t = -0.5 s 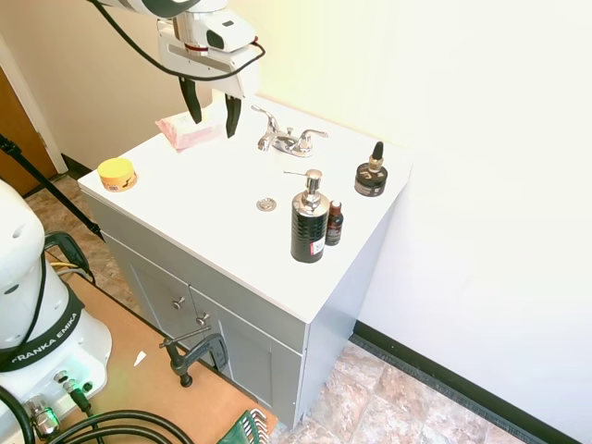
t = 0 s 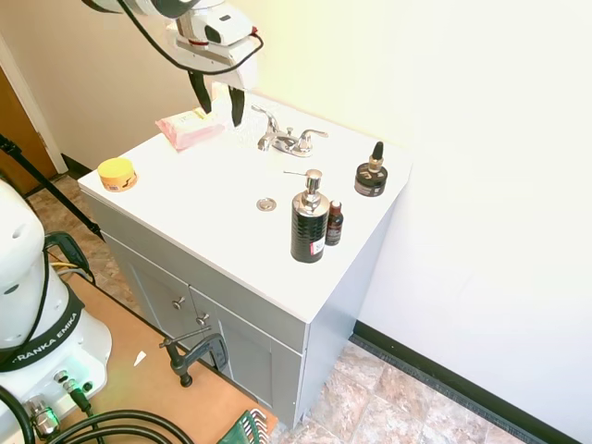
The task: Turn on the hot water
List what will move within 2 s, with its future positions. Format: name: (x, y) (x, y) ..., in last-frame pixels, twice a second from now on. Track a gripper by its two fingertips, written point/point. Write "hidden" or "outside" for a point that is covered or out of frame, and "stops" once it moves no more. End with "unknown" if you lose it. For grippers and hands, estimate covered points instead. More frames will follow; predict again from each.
robot gripper with black fingers: (208, 113)/(236, 126) (233, 101)/(256, 114) (253, 102)/(273, 113) (262, 111)/(281, 122) (259, 120)/(280, 127)

